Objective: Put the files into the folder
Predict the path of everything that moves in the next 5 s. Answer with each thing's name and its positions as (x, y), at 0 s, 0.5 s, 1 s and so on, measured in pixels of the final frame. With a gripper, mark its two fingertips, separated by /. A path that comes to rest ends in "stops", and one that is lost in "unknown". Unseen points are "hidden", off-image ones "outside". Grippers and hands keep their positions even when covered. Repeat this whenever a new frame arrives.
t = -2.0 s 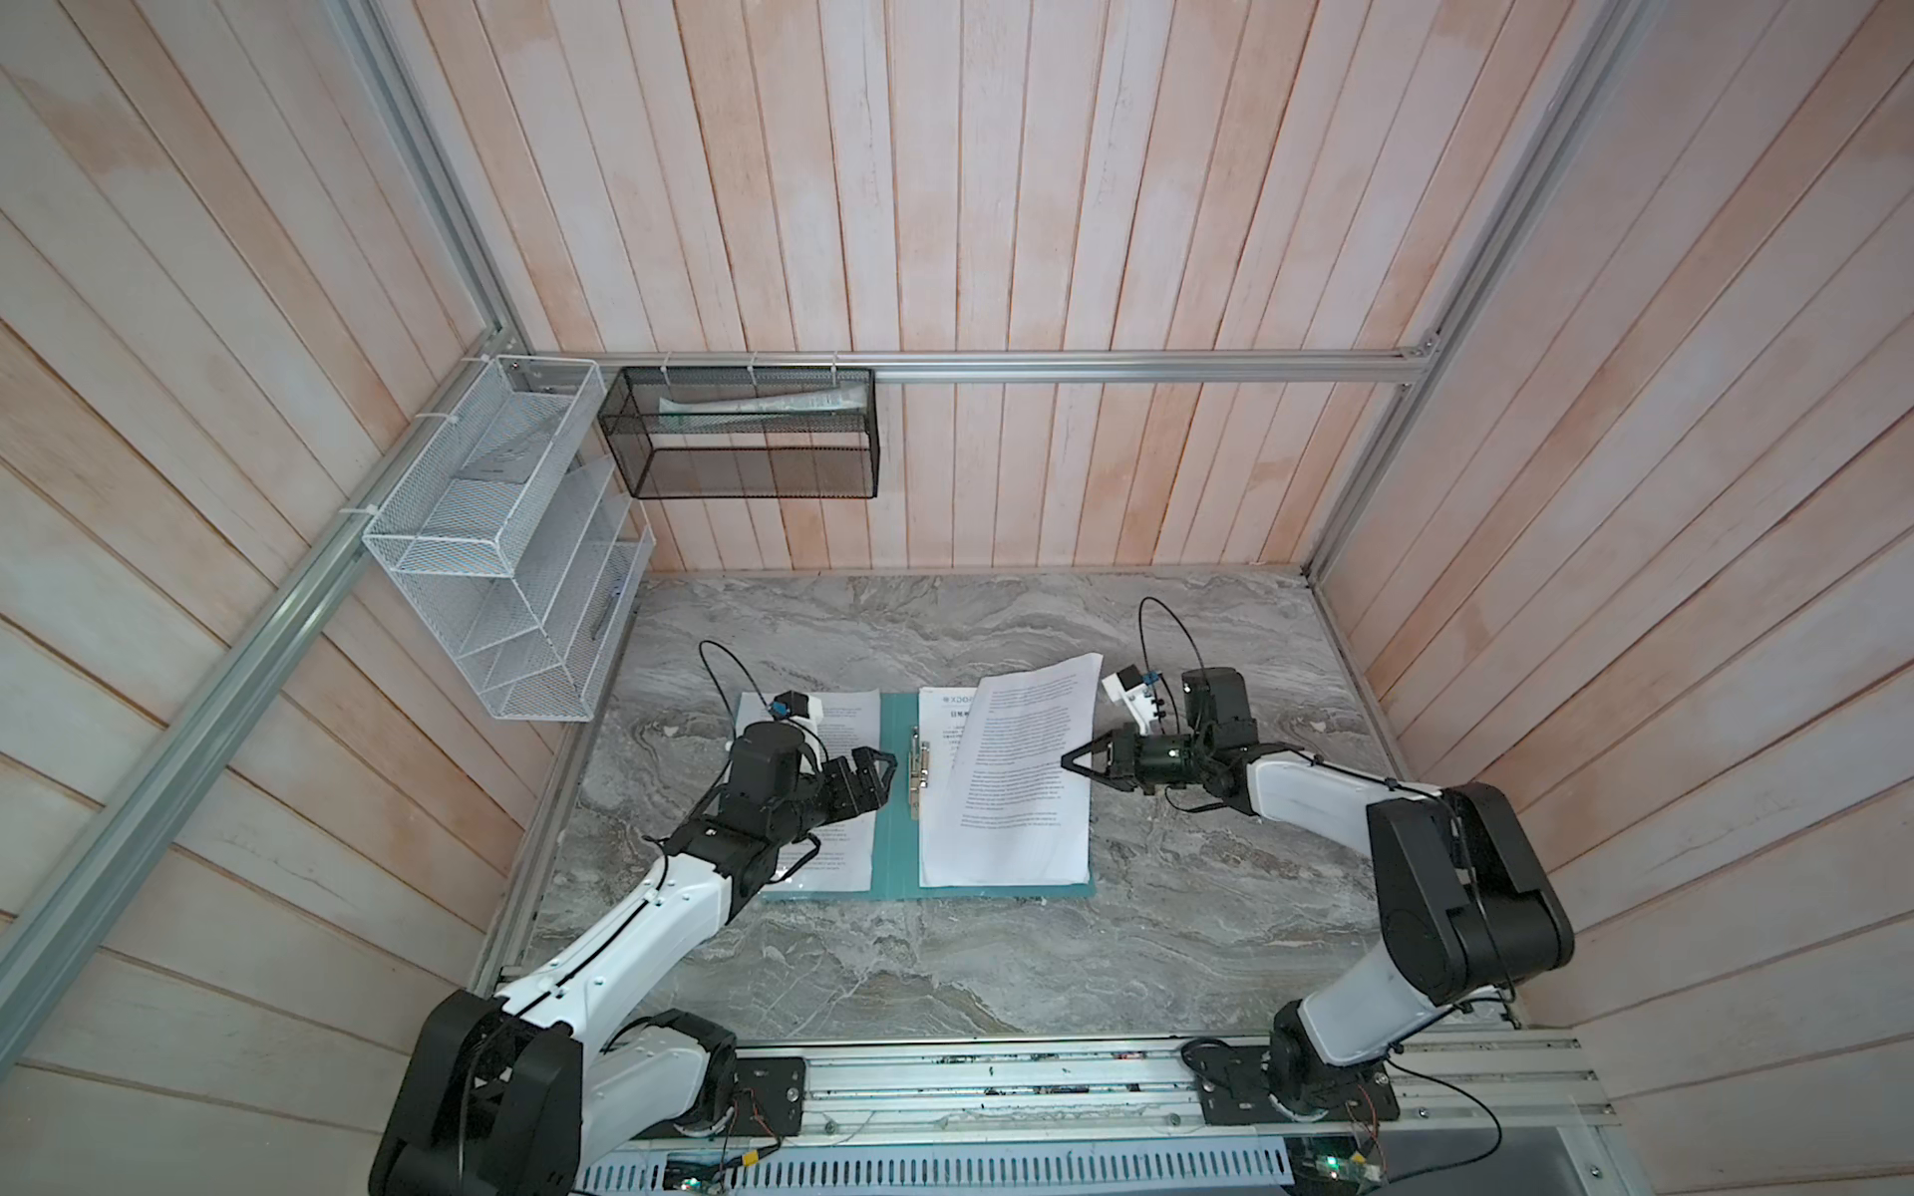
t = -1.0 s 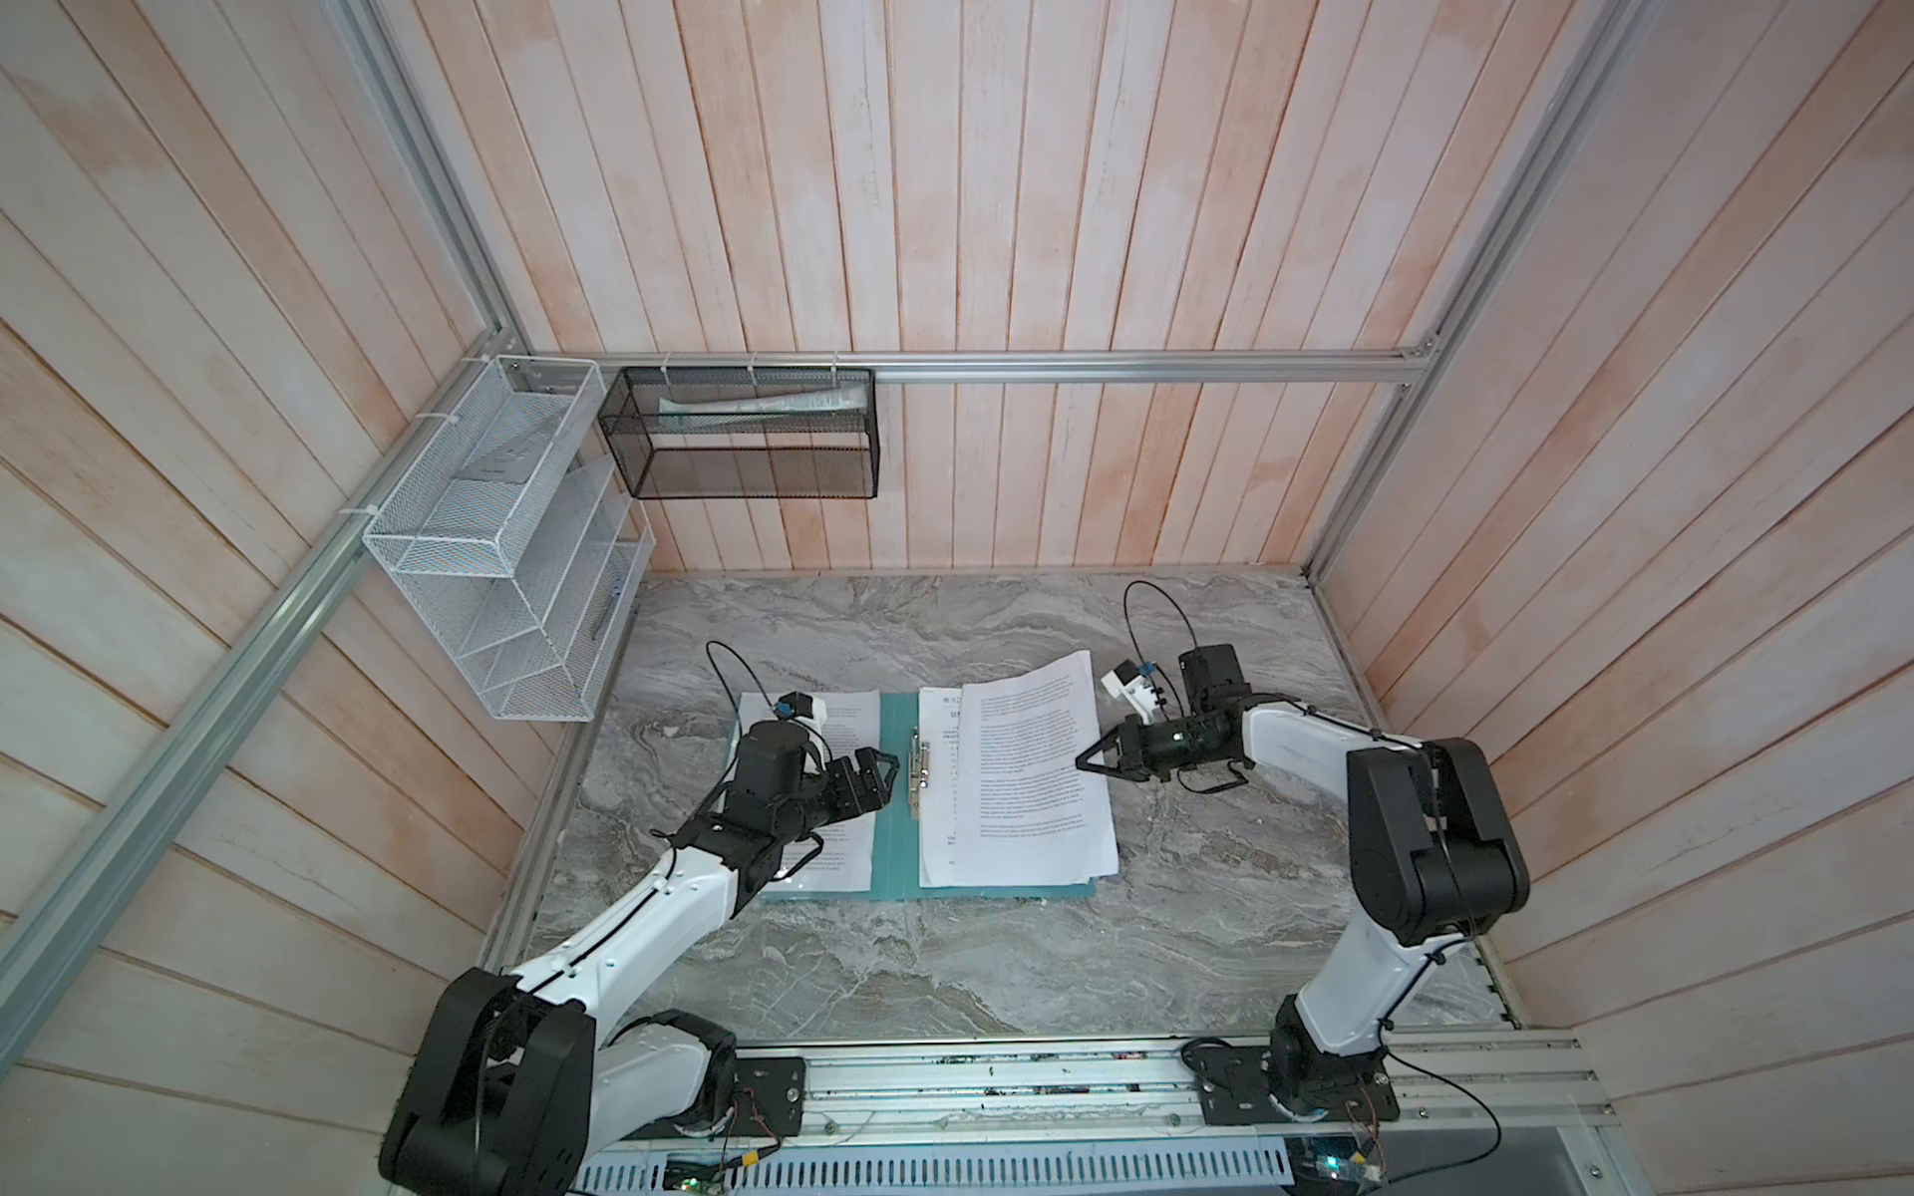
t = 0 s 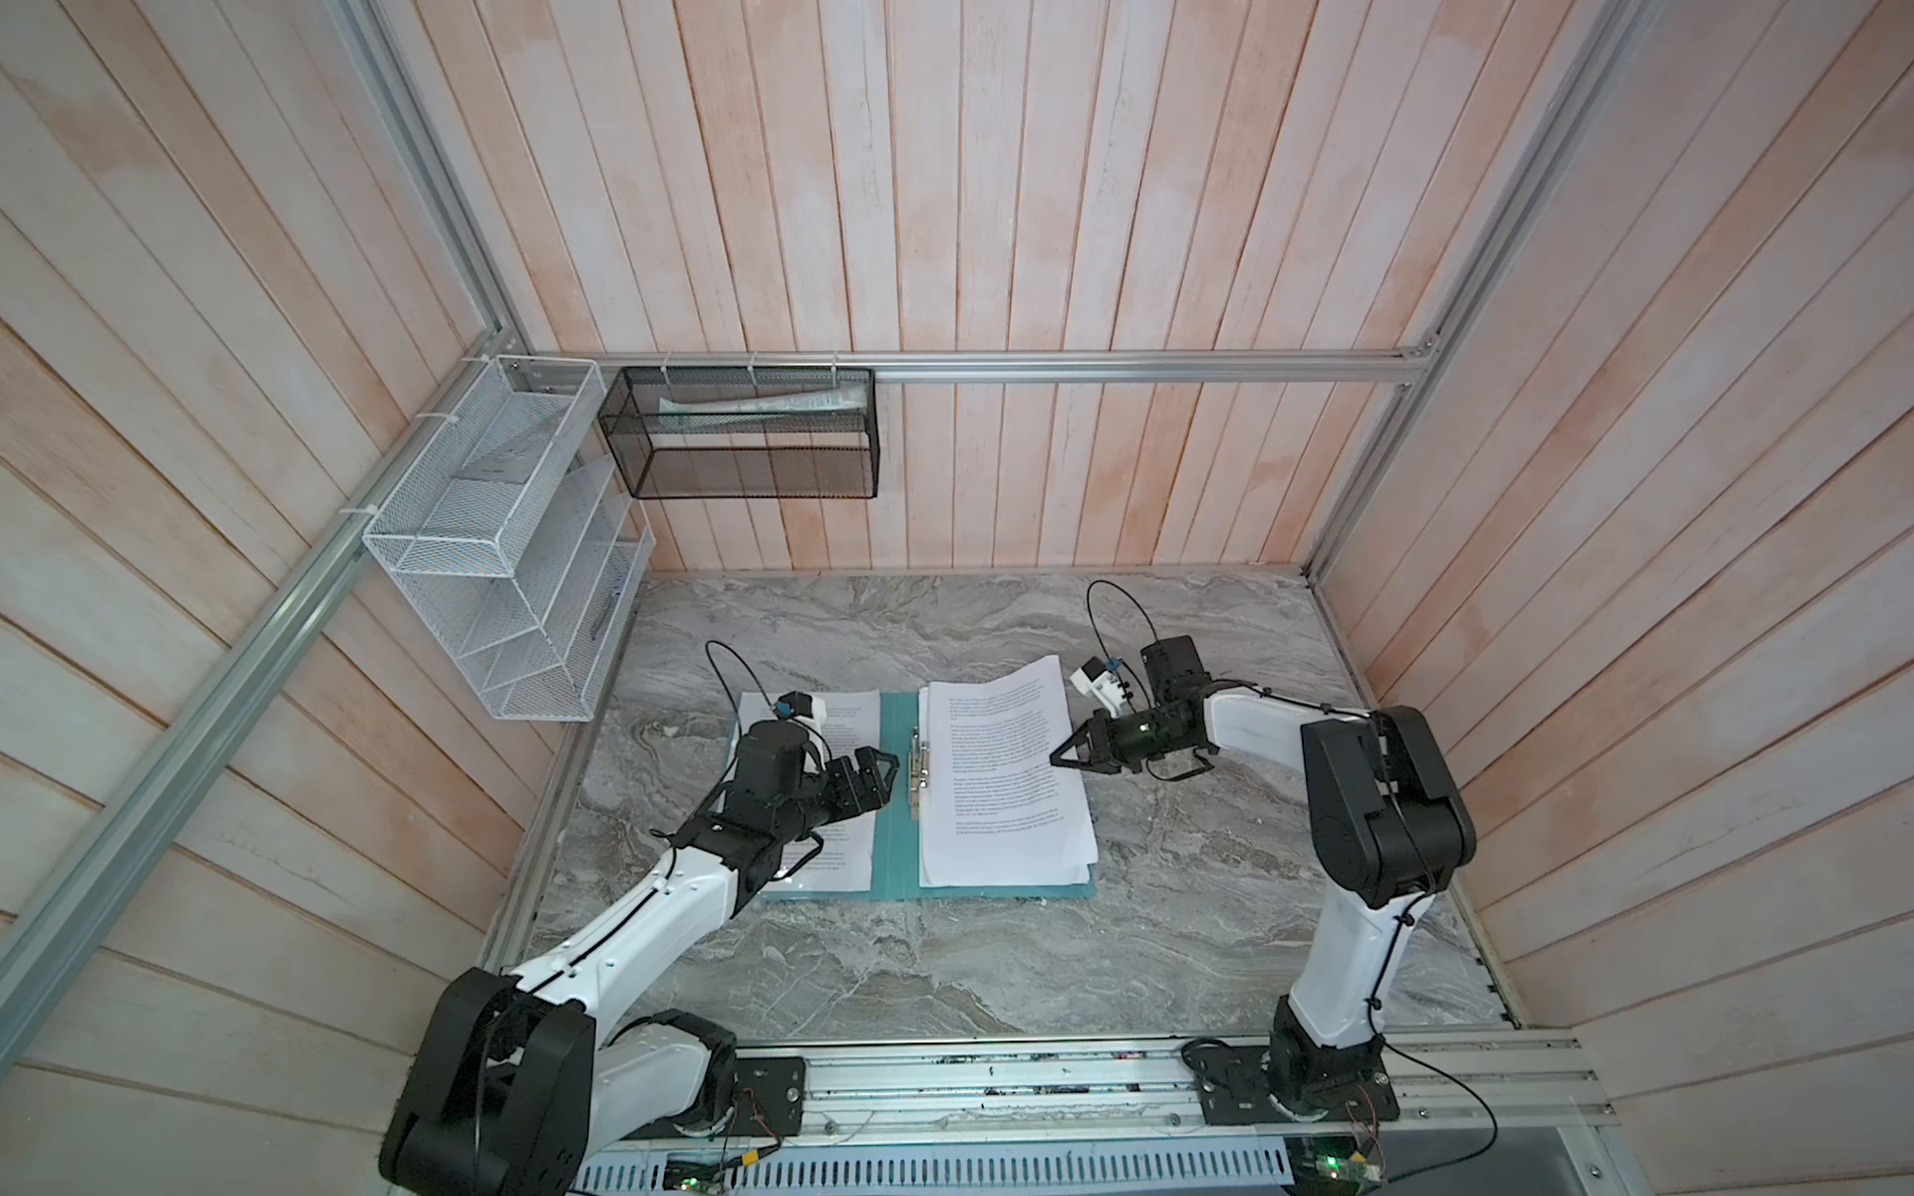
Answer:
robot's left gripper: (842, 779)/(896, 762) (842, 779)/(896, 762) (842, 778)/(896, 762) (842, 779)/(896, 762) (842, 779)/(896, 763) (840, 784)/(894, 768) (841, 784)/(894, 767) (840, 784)/(894, 768) (843, 782)/(896, 766) (882, 733)/(930, 721) (902, 720)/(941, 709)
robot's right gripper: (1051, 760)/(1051, 760) (1046, 762)/(1046, 762) (1042, 765)/(1042, 765) (1042, 764)/(1042, 764) (1038, 765)/(1038, 765) (1035, 769)/(1041, 772) (1035, 779)/(1047, 783) (1039, 784)/(1064, 789) (1051, 785)/(1077, 789) (999, 728)/(1018, 731) (989, 737)/(1007, 739)

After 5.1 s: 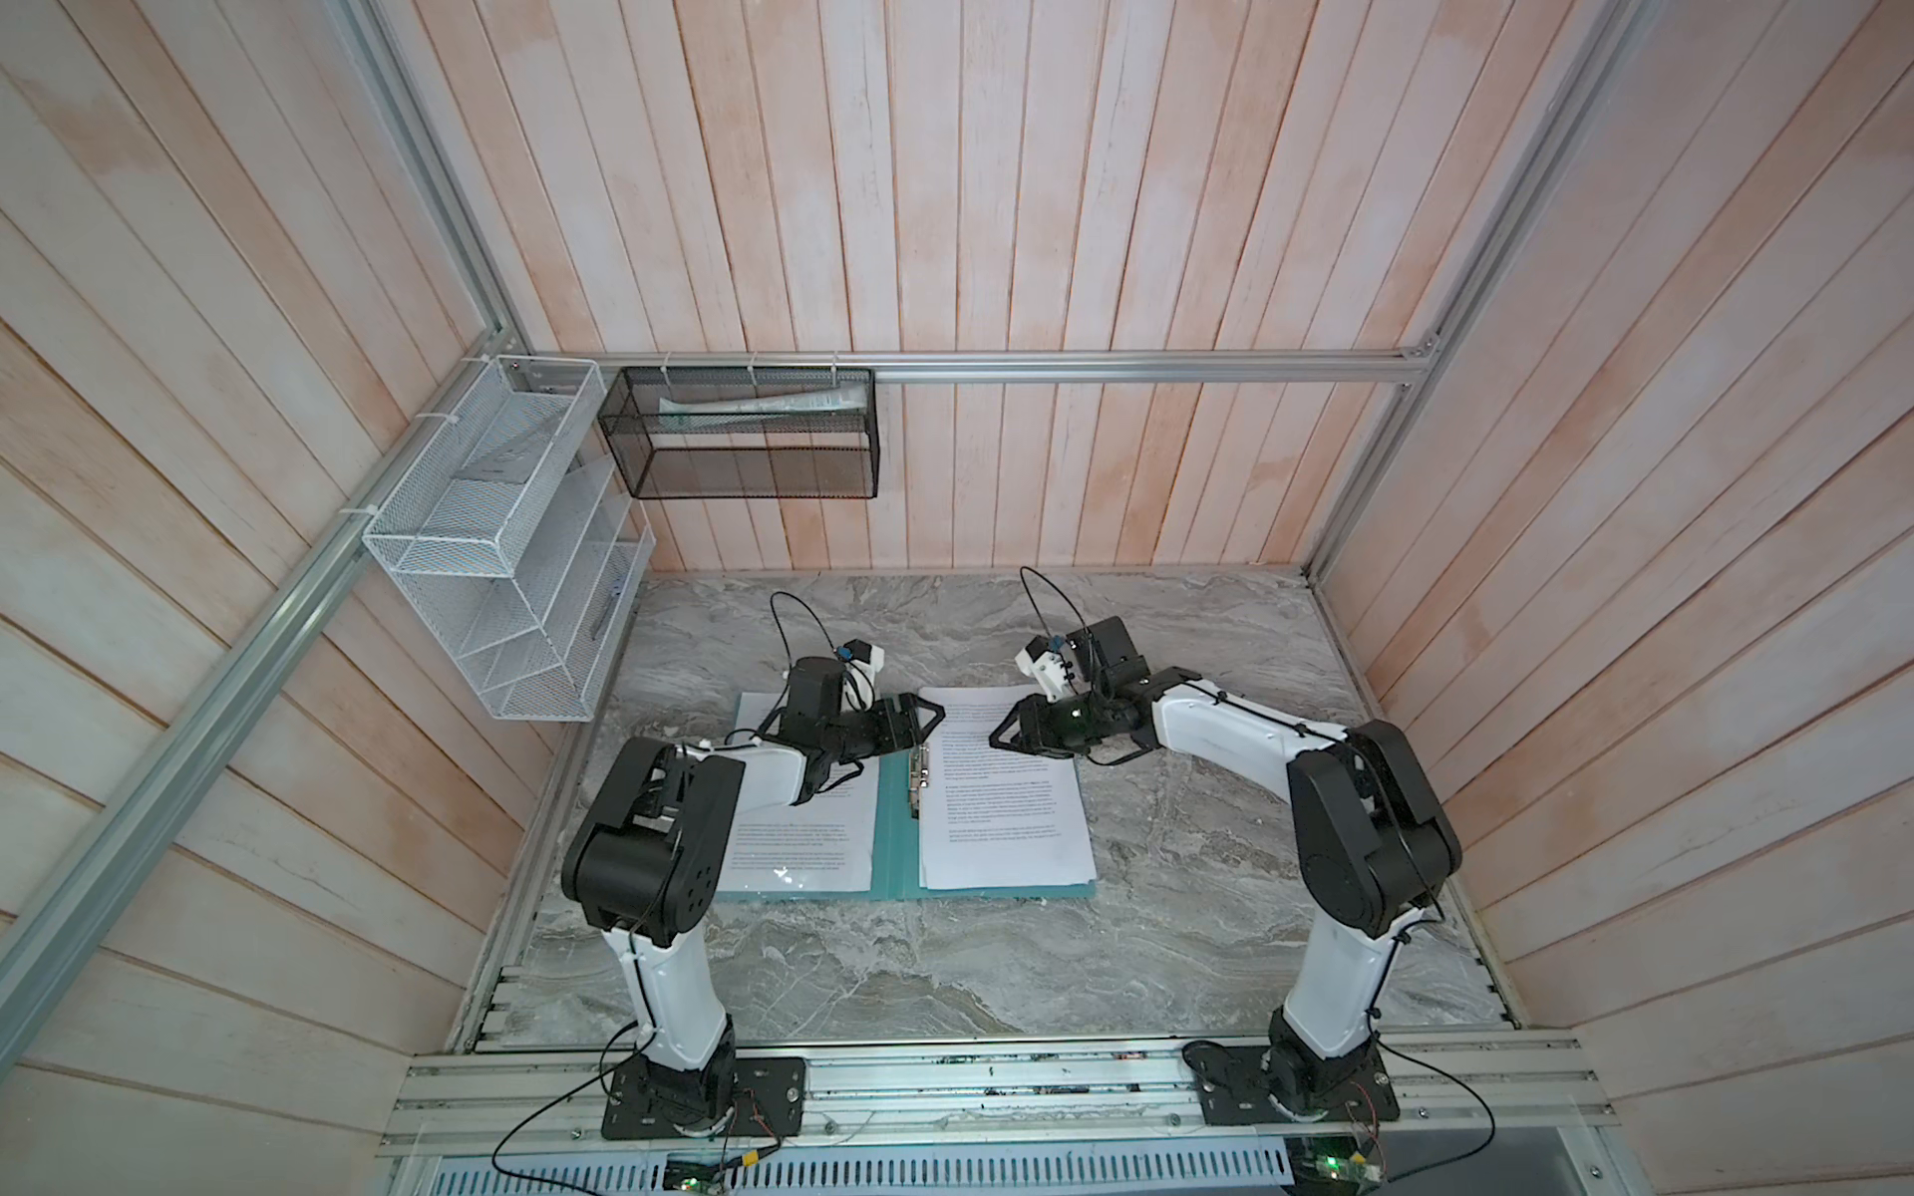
robot's left gripper: (905, 723)/(943, 712) (909, 731)/(945, 719) (918, 730)/(949, 718) (923, 727)/(951, 717) (921, 744)/(947, 736) (888, 747)/(919, 740) (863, 792)/(894, 784) (860, 825)/(892, 815) (857, 821)/(890, 811) stops
robot's right gripper: (990, 741)/(1007, 744) (991, 745)/(1009, 748) (992, 748)/(1010, 751) (993, 750)/(1010, 753) (989, 753)/(1006, 756) (951, 770)/(964, 774) (923, 763)/(928, 768) (917, 771)/(922, 776) (913, 768)/(920, 776) (908, 780)/(914, 788) (902, 779)/(907, 785)

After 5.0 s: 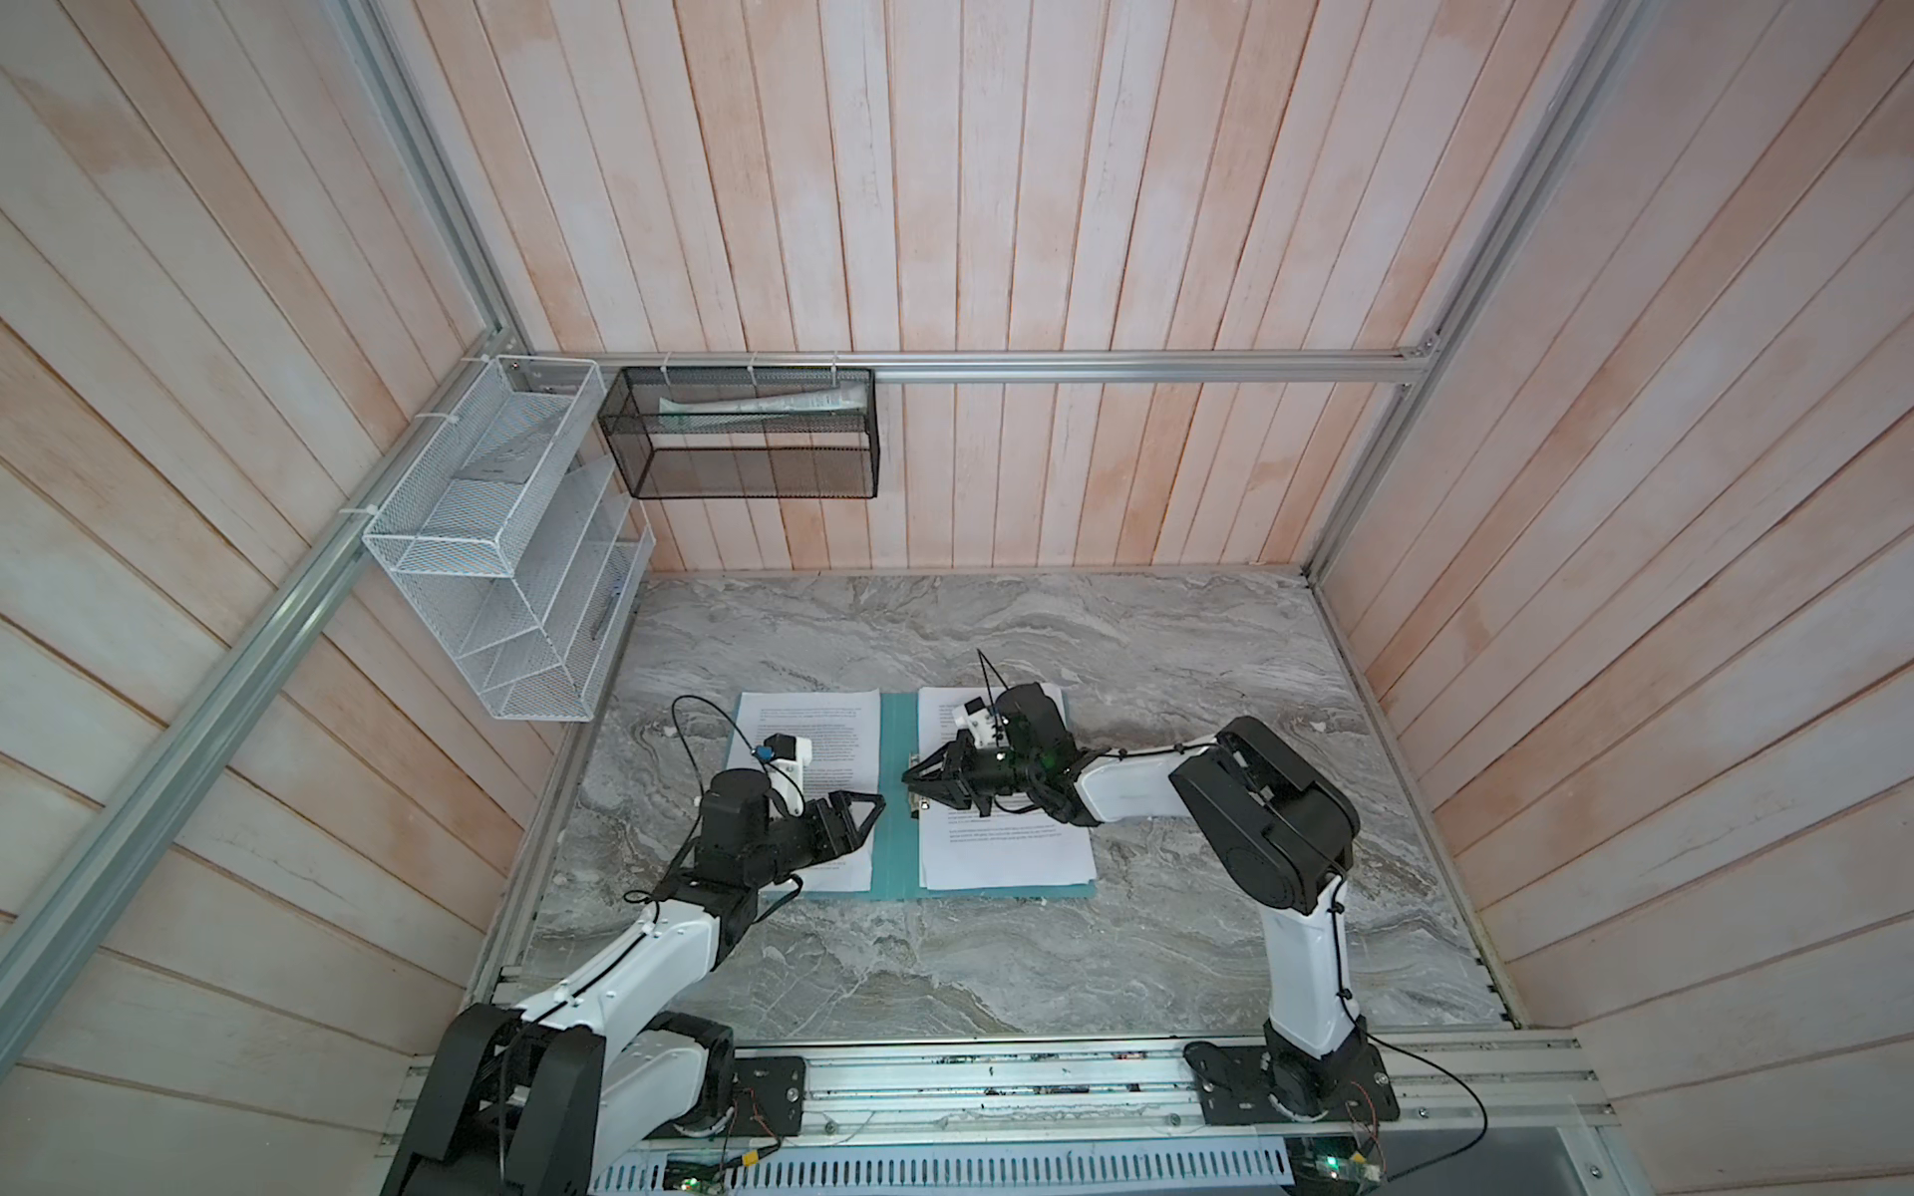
robot's right gripper: (902, 779)/(907, 785) (899, 782)/(902, 786) (901, 789)/(901, 789) (906, 797)/(906, 797) (912, 806)/(912, 806) (930, 817)/(930, 817) (943, 820)/(943, 820) (950, 825)/(950, 825) (940, 827)/(940, 827) stops

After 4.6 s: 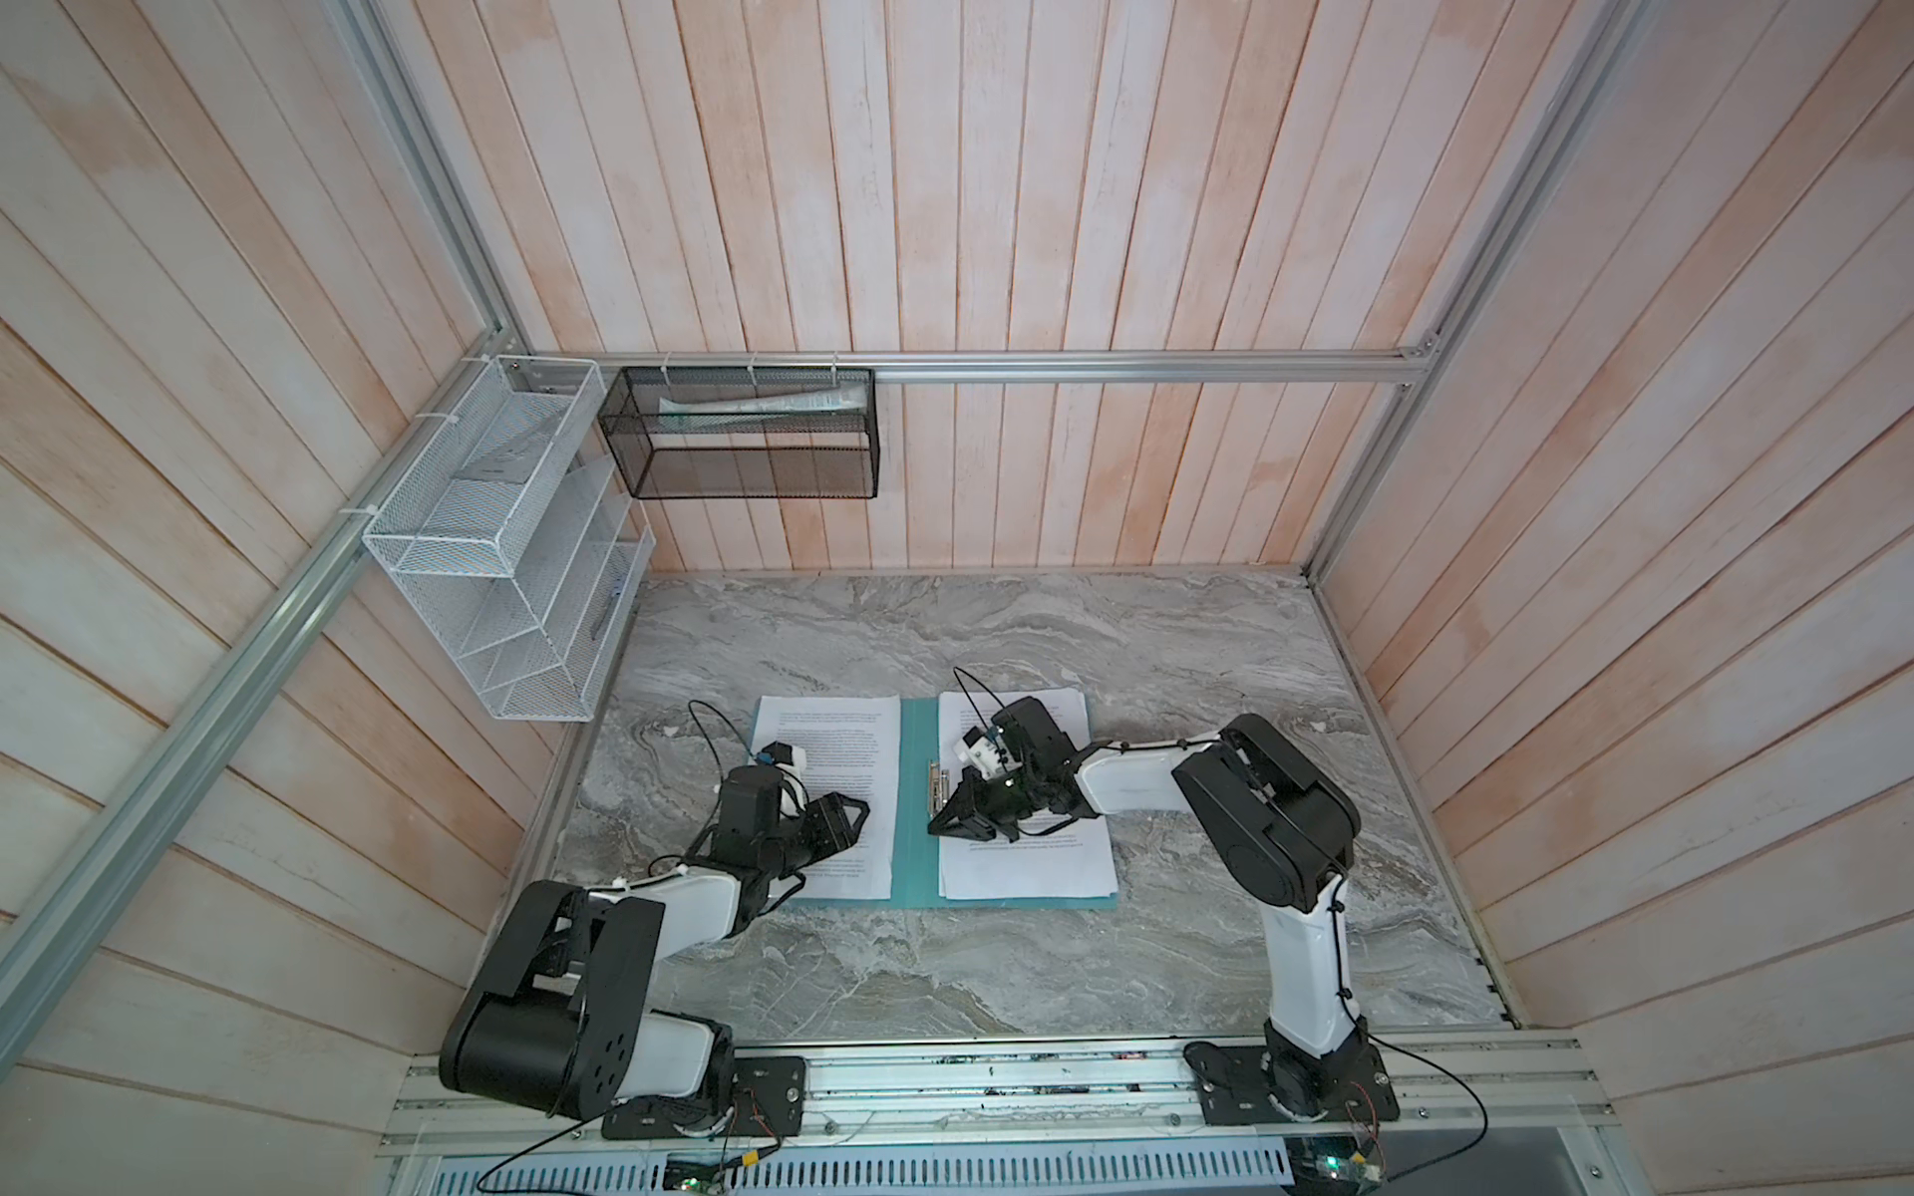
printed paper sheet: (1020, 792) (1022, 790) (1026, 789) (1029, 789) (1029, 789) (1029, 783) (1050, 781) (1085, 782) (1113, 783) (1112, 780) (1108, 766)
teal folder with metal clip: (921, 801) (923, 801) (929, 801) (933, 801) (933, 801) (933, 799) (953, 798) (987, 796) (1014, 795) stops
robot's left gripper: (839, 823)/(868, 809) (839, 821)/(875, 805) (836, 774)/(879, 757) (834, 772)/(877, 756) (835, 767)/(879, 751) (835, 767)/(877, 752) (834, 770)/(877, 754) (828, 781)/(872, 763) (801, 850)/(855, 823) (815, 870)/(865, 841) (838, 872)/(875, 845)
robot's right gripper: (933, 836)/(934, 837) (927, 832)/(940, 837) (944, 821)/(957, 825) (956, 767)/(969, 769) (933, 786)/(947, 785) (938, 783)/(946, 782) (973, 780)/(980, 780) (1020, 781)/(1027, 781) stops

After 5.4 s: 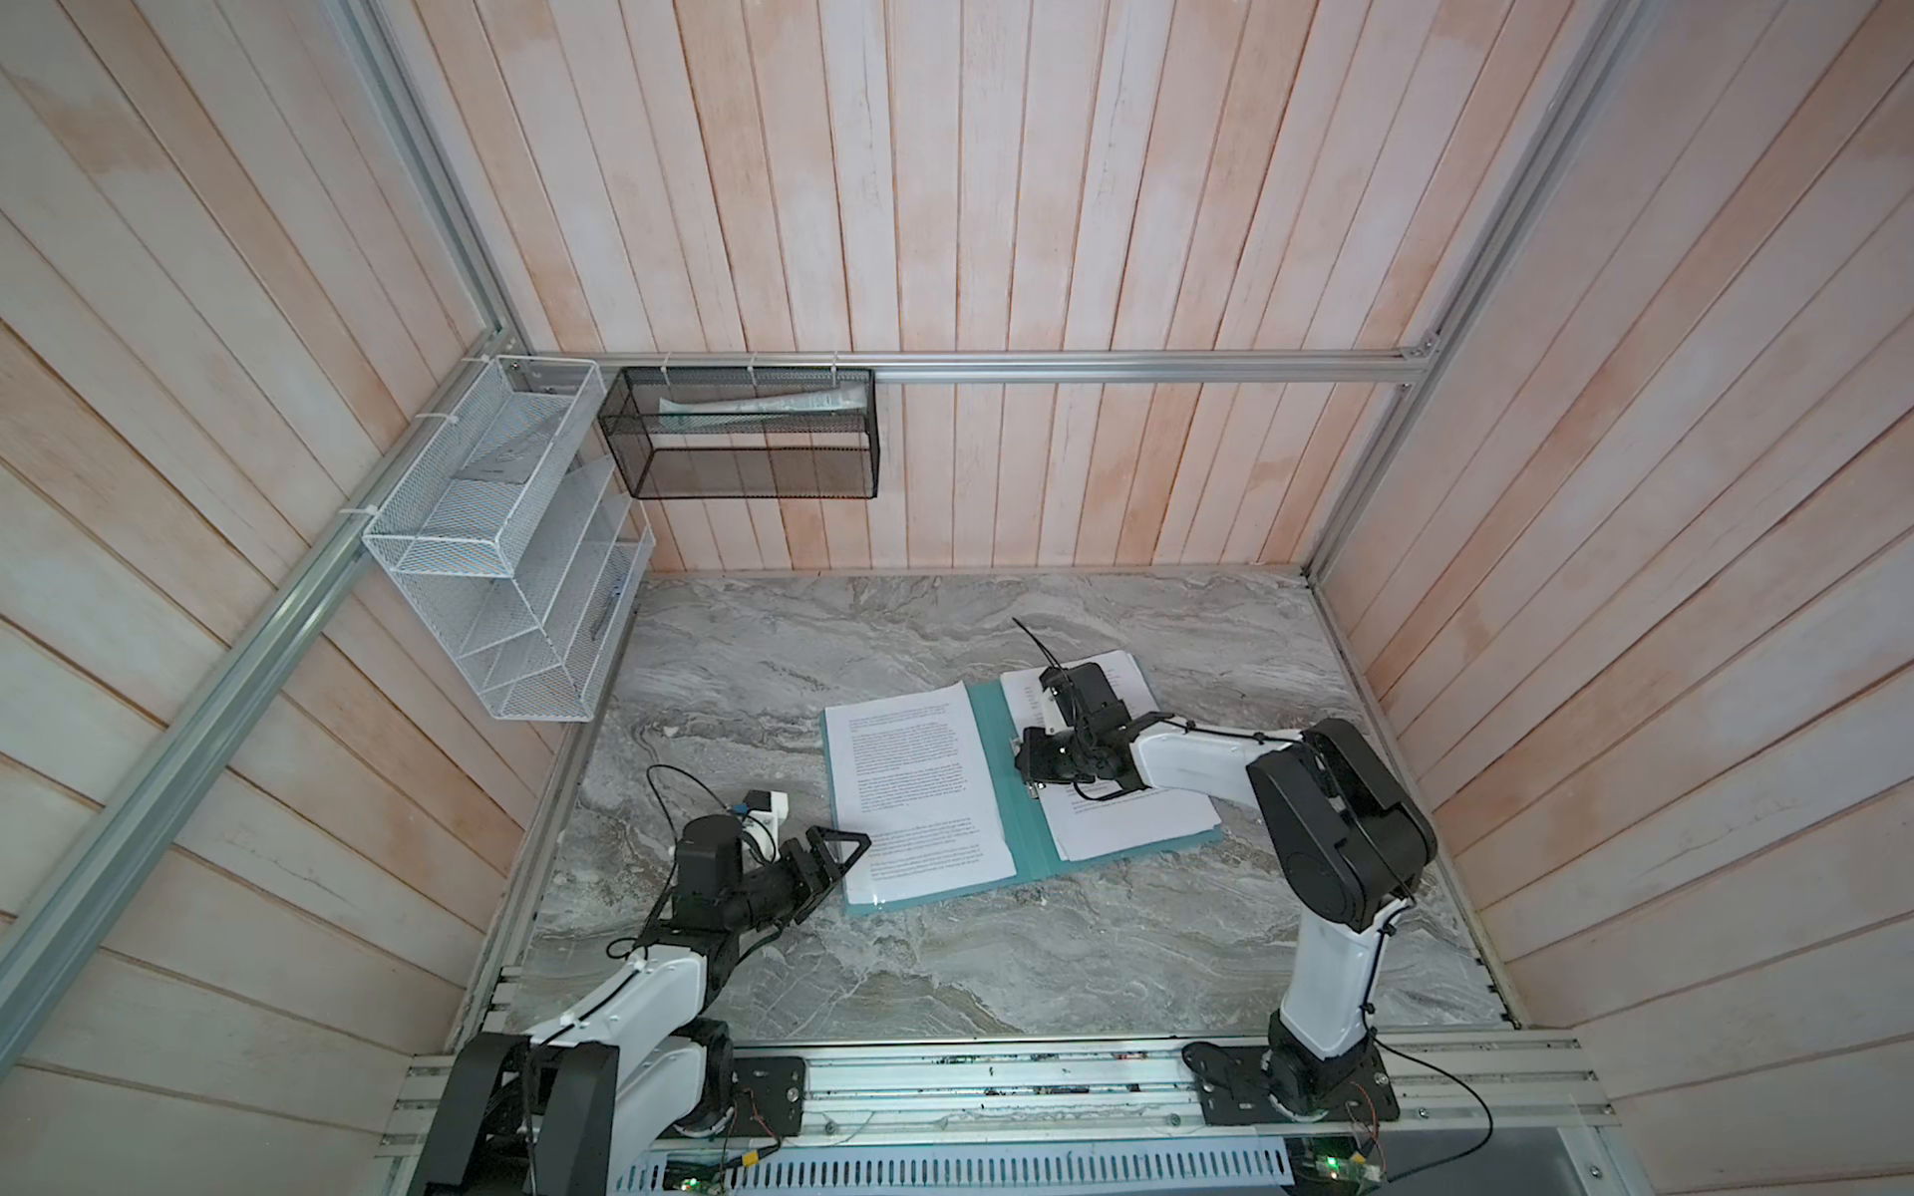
printed paper sheet: (1104, 756) (1074, 768) (1061, 796) (1044, 807) (1035, 802) (1032, 798) stops
robot's left gripper: (844, 870)/(869, 841) (851, 828)/(873, 809) (854, 767)/(877, 752) (897, 760)/(917, 753) (917, 768)/(940, 759) (934, 761)/(965, 753) (977, 766)/(1014, 760) (999, 768)/(1040, 764) (923, 764)/(968, 759) (883, 777)/(935, 768) (726, 751)/(804, 738)
robot's right gripper: (1013, 765)/(1019, 765) (984, 781)/(990, 781) (968, 791)/(975, 793) (949, 791)/(957, 794) (935, 786)/(945, 789) (945, 779)/(959, 782) (1064, 766)/(1079, 773) (1130, 742)/(1155, 755) (1090, 772)/(1114, 784) (1070, 756)/(1094, 766) (1080, 716)/(1141, 716)

